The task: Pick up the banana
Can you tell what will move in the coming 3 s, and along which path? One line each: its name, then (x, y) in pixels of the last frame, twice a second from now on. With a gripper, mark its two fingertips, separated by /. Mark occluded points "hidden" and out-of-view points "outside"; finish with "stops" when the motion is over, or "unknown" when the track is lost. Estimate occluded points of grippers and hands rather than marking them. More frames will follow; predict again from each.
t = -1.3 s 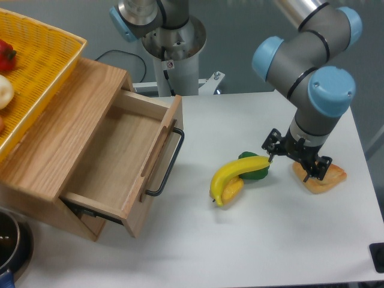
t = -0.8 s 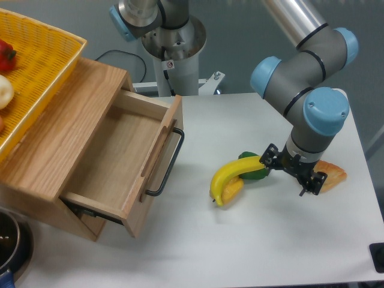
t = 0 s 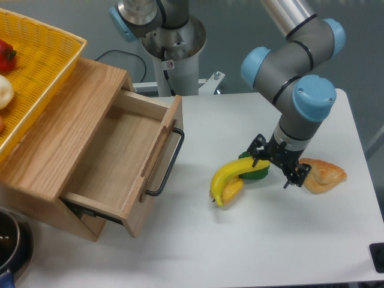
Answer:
yellow banana: (232, 173) (232, 173) (232, 173) (232, 173) (231, 174) (236, 181) (240, 176)
gripper: (284, 185)/(255, 166) (273, 176)/(251, 153) (271, 177)/(252, 153) (269, 174)/(254, 154) (263, 173)/(250, 154) (259, 167)/(255, 161) (261, 160)/(258, 157)

